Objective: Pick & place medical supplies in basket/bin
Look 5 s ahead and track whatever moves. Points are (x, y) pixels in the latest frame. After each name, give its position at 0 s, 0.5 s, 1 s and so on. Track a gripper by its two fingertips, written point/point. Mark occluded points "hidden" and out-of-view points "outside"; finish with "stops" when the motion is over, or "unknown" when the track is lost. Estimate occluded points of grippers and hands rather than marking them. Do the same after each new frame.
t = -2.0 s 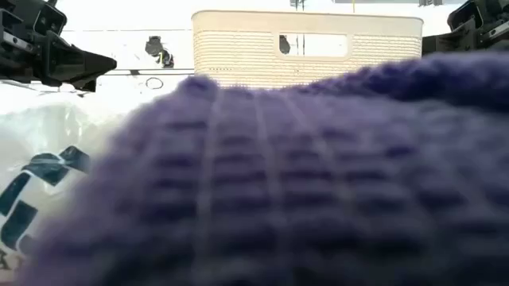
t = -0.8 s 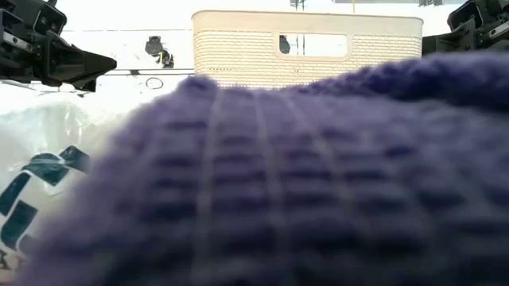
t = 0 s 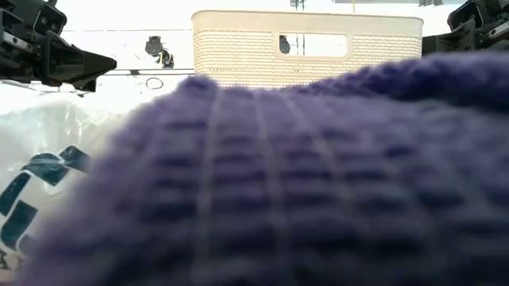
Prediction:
robot's left gripper: (116, 64)/(114, 63) (116, 64)/(114, 63) (116, 64)/(114, 63) (116, 59)/(114, 57) (116, 38)/(114, 36) (120, 43)/(118, 41) (125, 52)/(124, 50) (125, 47)/(124, 45) stops
robot's right gripper: (410, 69)/(410, 69) (410, 69)/(410, 69) (410, 69)/(410, 69) (410, 69)/(410, 69) (418, 31)/(417, 32) outside outside outside outside/(433, 72) outside/(442, 153) outside/(453, 236)

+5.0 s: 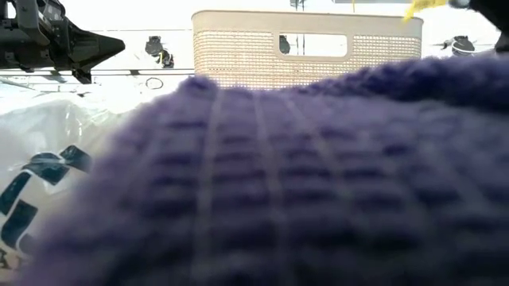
white gauze roll: hidden hidden (482, 11) hidden hidden (298, 1) hidden hidden hidden hidden hidden
robot's right gripper: outside/(453, 236) outside/(467, 241) outside/(444, 17) outside outside outside (269, 76)/(269, 77) (274, 150)/(272, 150) (281, 177)/(279, 177) (283, 176)/(279, 176) (285, 120)/(281, 121)

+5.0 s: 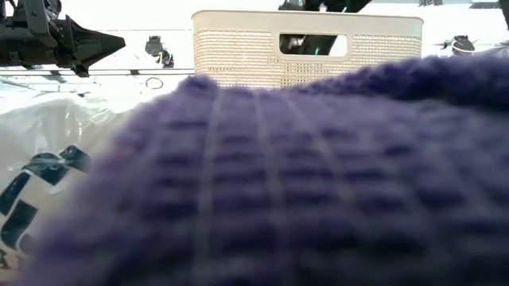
robot's left gripper: (126, 43)/(125, 41) (126, 43)/(125, 41) (126, 44)/(126, 43) (126, 44)/(126, 43) (126, 44)/(126, 43) (126, 44)/(126, 43) (124, 39)/(122, 37) (135, 17)/(132, 15) (152, 60)/(148, 59) (48, 73)/outside outside
robot's right gripper: (285, 120)/(281, 121) outside outside outside (420, 3)/(420, 3) outside outside outside (443, 0)/(443, 0) stops

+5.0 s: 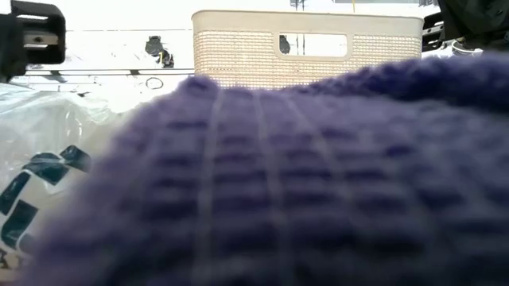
white gauze roll: hidden hidden hidden hidden (31, 40) hidden hidden hidden (231, 5) hidden hidden
robot's left gripper: outside outside outside outside (16, 79)/outside outside outside outside (292, 37)/(293, 35) (316, 112)/(316, 111) (308, 159)/(308, 158)
robot's right gripper: (442, 3)/(442, 3) (441, 8)/(441, 8) (441, 8)/(441, 8) (441, 8)/(441, 8) (441, 6)/(441, 6) (442, 3)/(442, 3) (442, 2)/(442, 2) outside stops

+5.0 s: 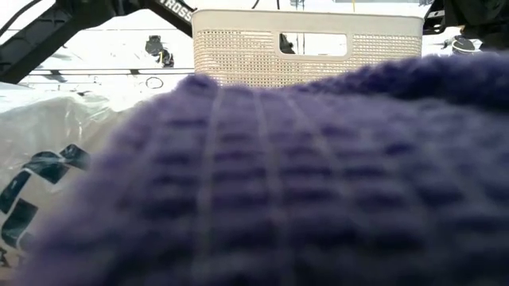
robot's left gripper: (308, 159)/(308, 158) (307, 169)/(307, 169) (309, 125)/(309, 124) (254, 18)/(251, 15) (199, 7)/(198, 6) (178, 44)/(178, 44) (173, 48)/(173, 48) stops
robot's right gripper: outside outside outside outside outside (435, 3)/(435, 3) (425, 11)/(425, 11) outside outside outside/(339, 0) (360, 33)/(338, 67)

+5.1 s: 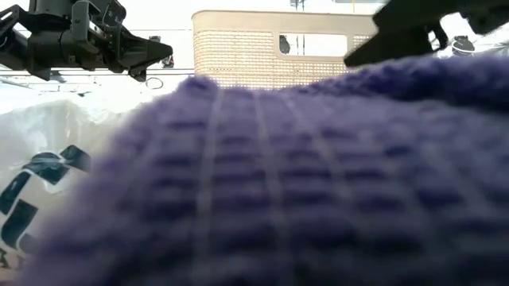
robot's right gripper: (363, 54)/(342, 85) (353, 99)/(337, 120) (358, 164)/(339, 159) (363, 215)/(343, 196) (356, 207)/(343, 194) outside/(335, 22) outside outside outside (286, 73)/(287, 74) (292, 147)/(289, 145)

